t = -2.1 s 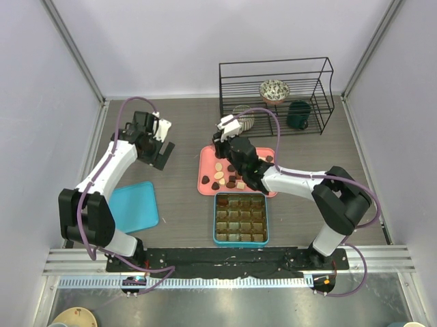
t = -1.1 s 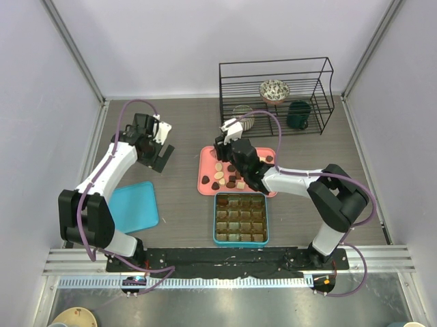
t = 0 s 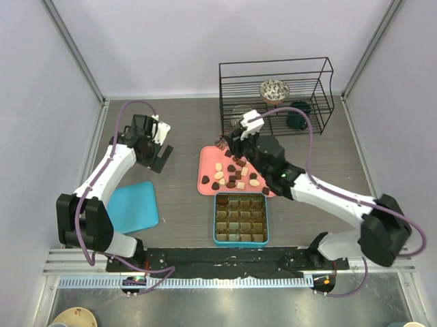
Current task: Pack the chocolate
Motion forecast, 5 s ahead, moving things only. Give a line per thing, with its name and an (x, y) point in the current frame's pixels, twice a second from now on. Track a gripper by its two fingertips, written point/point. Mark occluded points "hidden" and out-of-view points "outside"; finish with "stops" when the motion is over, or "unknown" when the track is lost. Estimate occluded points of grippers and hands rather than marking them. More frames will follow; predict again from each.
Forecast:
metal tongs: (234, 134) (252, 153) (254, 174) (251, 179) (251, 178) (252, 176) (254, 171) (239, 144) (235, 143) (232, 142) (231, 143)
dark round chocolate: (221, 144) (234, 167) (237, 194) (234, 201) stops
robot's right gripper: (226, 135)/(231, 133) (245, 160)/(250, 157) (246, 181)/(250, 178) (243, 186)/(247, 183) (243, 183)/(248, 179) (243, 184)/(250, 178) (246, 174)/(251, 171) (232, 146)/(239, 143) (228, 138)/(238, 134) (227, 140)/(237, 137) (226, 143)/(235, 140)

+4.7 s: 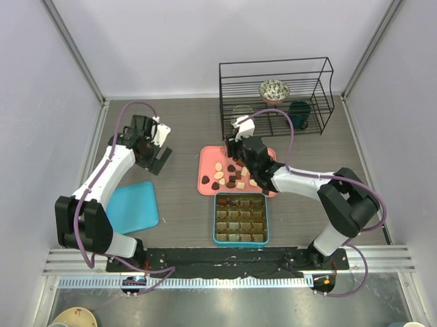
metal tongs: (231, 142) (231, 144) (237, 138) (257, 155) (261, 174) (261, 175) (262, 170) (258, 154) (255, 140) (255, 137) (251, 138)
dark square chocolate: (228, 153) (227, 153) (228, 149) (240, 169) (245, 193) (246, 199) stops
robot's right gripper: (227, 141)/(236, 138) (226, 144)/(234, 141) (229, 142)/(235, 140) (250, 156)/(256, 153) (254, 181)/(259, 178) (251, 185)/(259, 181) (253, 183)/(260, 179) (253, 152)/(262, 149) (253, 136)/(262, 134) (253, 135)/(262, 133) (245, 140)/(255, 137)

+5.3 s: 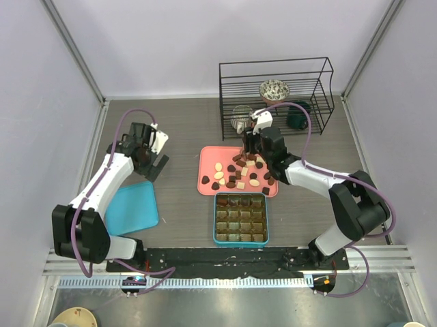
metal tongs: (248, 138) (249, 138) (261, 133) (267, 154) (266, 174) (265, 178) (258, 168) (245, 150) (237, 141) (232, 139) (234, 140)
white oval chocolate: (244, 153) (245, 152) (249, 148) (254, 175) (256, 197) (257, 201) stops
robot's right gripper: (244, 138)/(254, 135) (244, 138)/(250, 136) (255, 125)/(262, 123) (263, 157)/(269, 155) (264, 178)/(271, 176) (260, 180)/(270, 177) (262, 176)/(269, 173) (245, 148)/(252, 145) (234, 137)/(242, 135) stops

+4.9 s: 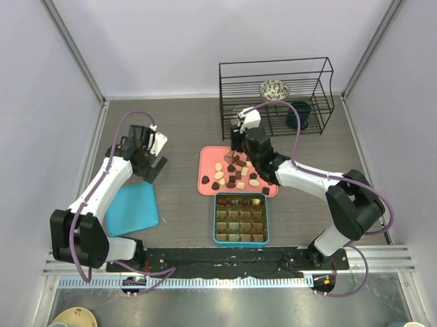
metal tongs: (234, 140) (232, 140) (230, 140) (226, 147) (219, 150) (222, 135) (221, 133) (219, 133) (217, 132) (215, 134) (216, 142)
dark leaf-shaped chocolate: (231, 168) (231, 168) (232, 168) (240, 169) stops
robot's left gripper: (128, 164)/(149, 177) (128, 164)/(148, 177) (128, 164)/(149, 178) (131, 163)/(152, 176) (155, 150)/(173, 163) (184, 154)/(188, 172) (203, 150)/(200, 165) (210, 165)/(209, 170) (208, 168)/(208, 168) (205, 171)/(205, 172) (203, 176)/(203, 177)
robot's right gripper: (231, 135)/(242, 132) (229, 141)/(239, 138) (231, 147)/(235, 145) (230, 141)/(232, 140) (223, 140)/(223, 140) (229, 125)/(229, 125) (225, 125)/(225, 125) (224, 124)/(224, 124) (223, 143)/(231, 135) (221, 147)/(232, 130) (216, 149)/(220, 129)

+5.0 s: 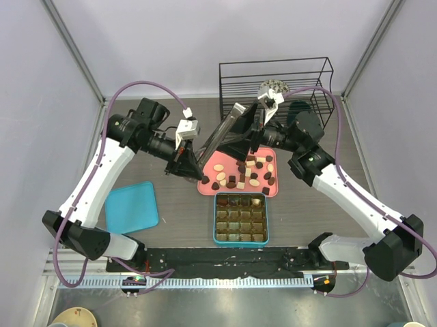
metal tongs: (216, 142) (216, 141) (218, 143) (219, 142) (219, 143) (216, 145) (216, 142) (229, 138) (241, 135) stops
robot's left gripper: (203, 176)/(203, 177) (202, 177)/(202, 177) (203, 179)/(203, 180) (204, 180)/(204, 181) (204, 181)/(203, 182) (201, 180)/(201, 183) (181, 166)/(189, 191) (136, 149)/(158, 161) (138, 142)/(161, 149) (141, 150)/(163, 156) (139, 153)/(161, 160)
robot's right gripper: (215, 148)/(220, 128) (216, 158)/(218, 136) (212, 152)/(215, 131) (207, 156)/(208, 134) (207, 151)/(207, 136) (206, 146)/(206, 143) (210, 141)/(211, 137) (224, 135)/(227, 132) (235, 132)/(239, 130) (240, 128)/(244, 127) (239, 130)/(248, 128)

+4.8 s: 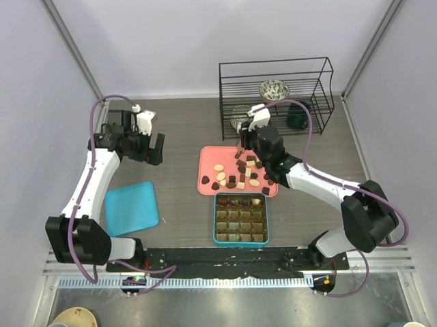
metal tongs: (242, 136) (241, 136) (241, 137) (242, 138) (243, 141) (243, 140) (244, 140) (242, 140) (241, 152) (239, 162) (240, 162)
brown rectangular chocolate: (238, 155) (238, 155) (239, 155) (239, 156) (241, 157) (242, 158) (243, 159) (242, 159) (237, 174) (234, 187) (234, 197)
robot's right gripper: (240, 130)/(247, 128) (238, 132)/(246, 129) (237, 131)/(244, 129) (237, 135)/(247, 132) (239, 137)/(250, 134) (239, 136)/(249, 134) (240, 138)/(246, 137) (237, 138)/(243, 136) (235, 141)/(241, 139) (229, 169)/(234, 166) (232, 171)/(237, 168)

